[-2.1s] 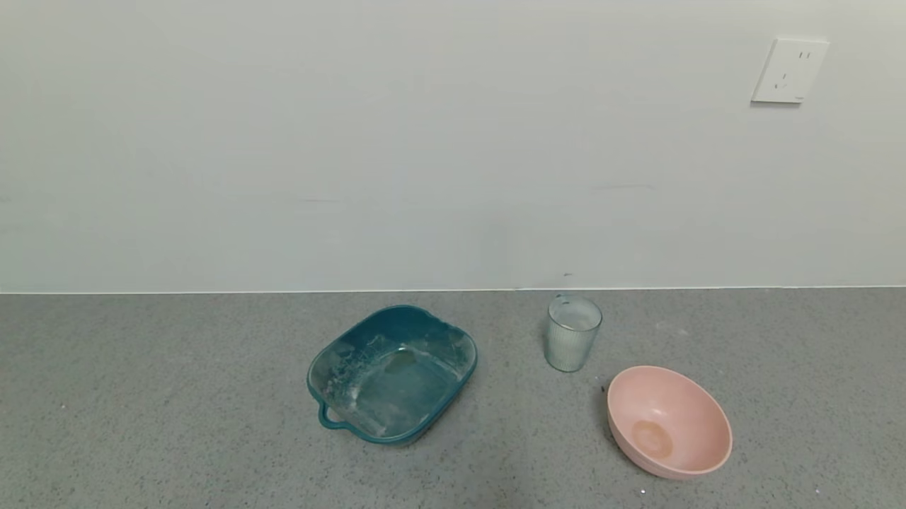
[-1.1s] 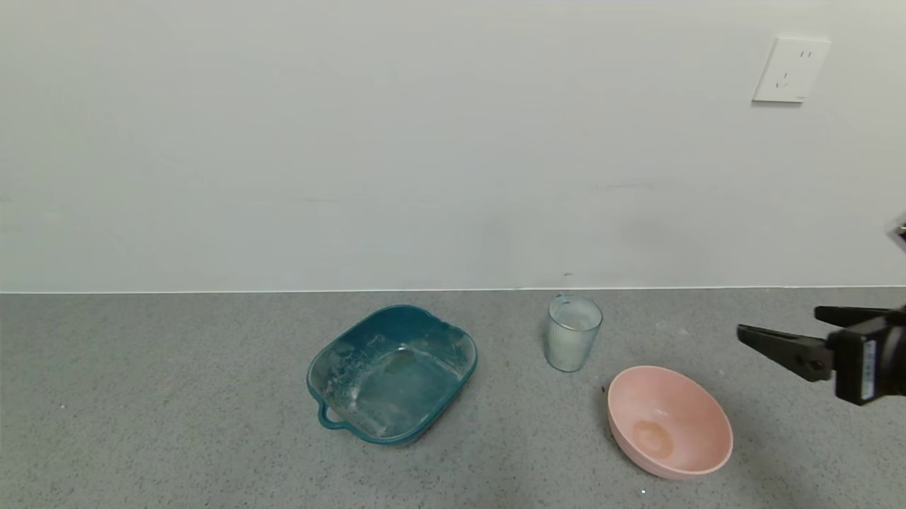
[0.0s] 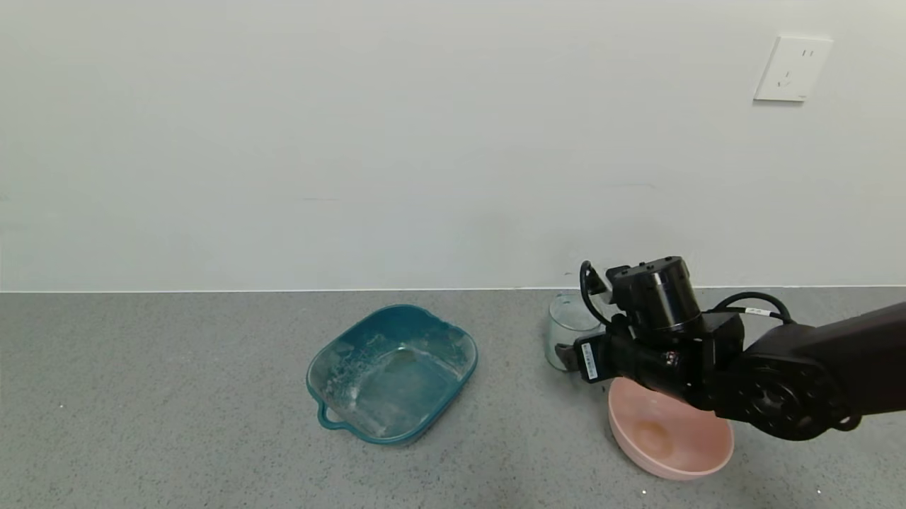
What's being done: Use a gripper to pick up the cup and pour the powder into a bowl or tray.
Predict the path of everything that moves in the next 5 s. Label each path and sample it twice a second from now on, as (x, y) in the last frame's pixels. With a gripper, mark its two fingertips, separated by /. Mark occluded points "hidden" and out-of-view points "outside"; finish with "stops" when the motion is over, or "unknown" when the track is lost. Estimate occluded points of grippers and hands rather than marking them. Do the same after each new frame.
clear glass cup: (572, 334) (572, 334) hidden (572, 334) (572, 334) (572, 334) (572, 334) (573, 332) (573, 331) (575, 324) (576, 291)
robot's right gripper: (562, 347)/(622, 331) (546, 345)/(607, 336) (541, 345)/(601, 340) (536, 340)/(594, 341) (537, 340)/(594, 342) (539, 333)/(594, 335) (542, 330)/(598, 333) (549, 332)/(593, 334) (549, 331)/(592, 333) (549, 327)/(594, 328) (552, 302)/(600, 303)

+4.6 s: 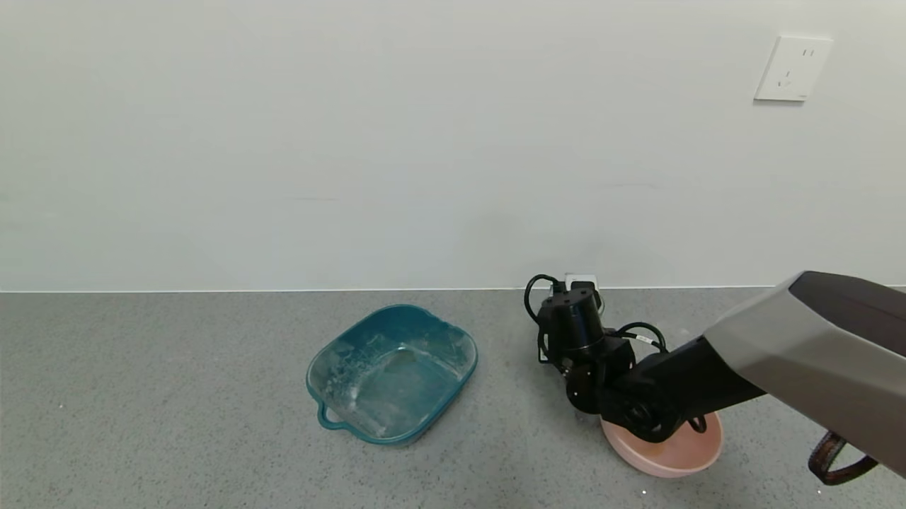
clear glass cup: (575, 322) (577, 283) (579, 244) (554, 240) (533, 255) (514, 273) (495, 292) (491, 298) (490, 302) stops
robot's right gripper: (550, 324)/(595, 326) (553, 292)/(602, 293) (556, 254)/(607, 245) (542, 270)/(585, 241) (515, 276)/(549, 237) (511, 306)/(534, 262) (504, 314)/(517, 268) (496, 318)/(503, 271) (494, 326)/(490, 280) (500, 324)/(487, 278) (494, 320)/(476, 275)

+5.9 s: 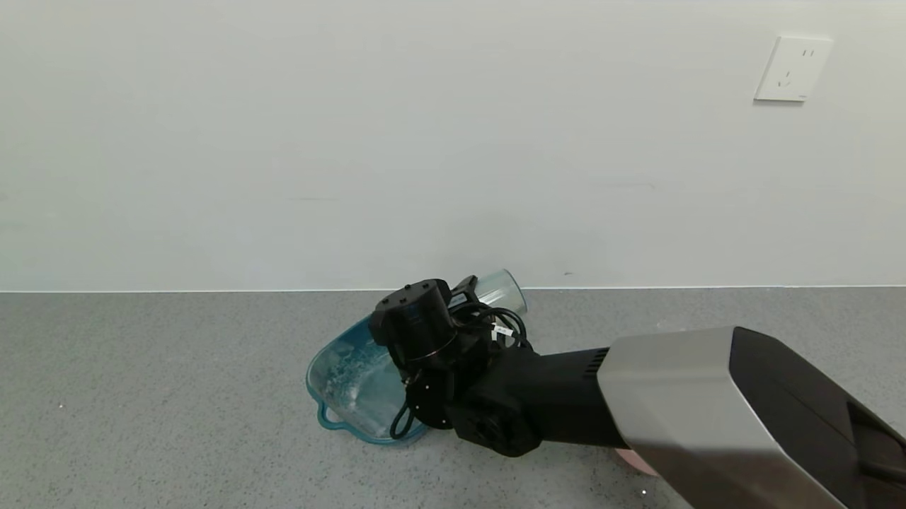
clear glass cup: (483, 304) (474, 293) (473, 291) (472, 281) (481, 275) (499, 269) (507, 265) (508, 265) (522, 267) (541, 276) (573, 276)
robot's right gripper: (499, 321)/(475, 279) (489, 307)/(464, 266) (487, 306)/(463, 265) (482, 297)/(463, 254) (488, 295)/(480, 252) (504, 285)/(500, 243) (512, 283)/(511, 241) (509, 283)/(508, 240) (522, 281)/(526, 236) (536, 303)/(545, 256) (553, 307)/(588, 266)

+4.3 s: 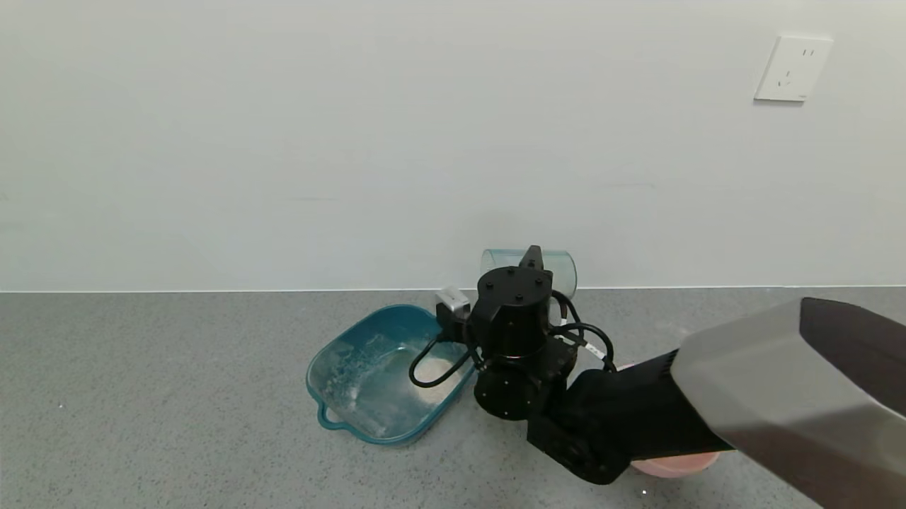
clear glass cup: (531, 276) (562, 276) (594, 277) (620, 278) (626, 285) (631, 291) (627, 298) (615, 305) (609, 308) stops
robot's right gripper: (531, 295)/(536, 250) (546, 313)/(572, 267) (571, 299)/(617, 270) (609, 285)/(661, 278) (644, 271)/(696, 271) (629, 288)/(676, 288) (609, 302)/(652, 300) (597, 310)/(636, 307) (592, 309)/(631, 306) (587, 313)/(629, 309) (587, 318)/(634, 313)

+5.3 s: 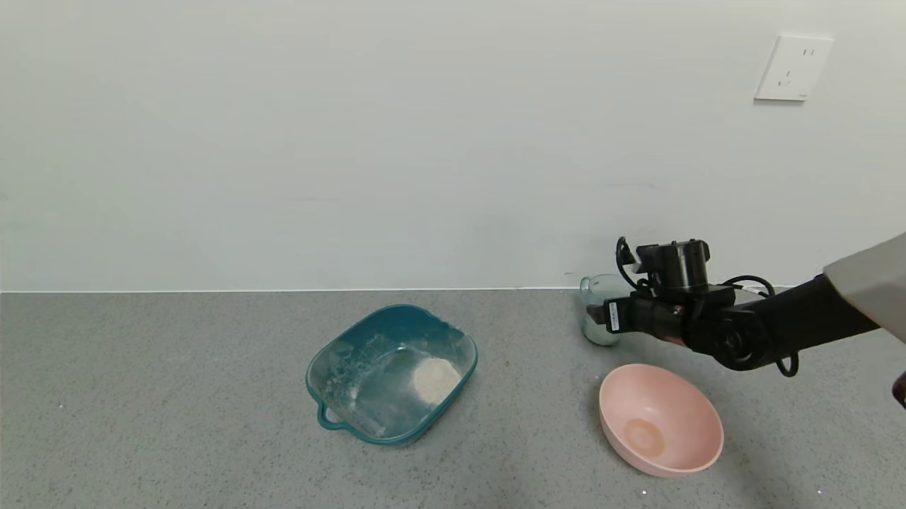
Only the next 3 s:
robot's right gripper: (592, 308)/(642, 302) (610, 285)/(667, 276) (677, 246)/(750, 236) (859, 305)/outside outside outside outside/(866, 430)

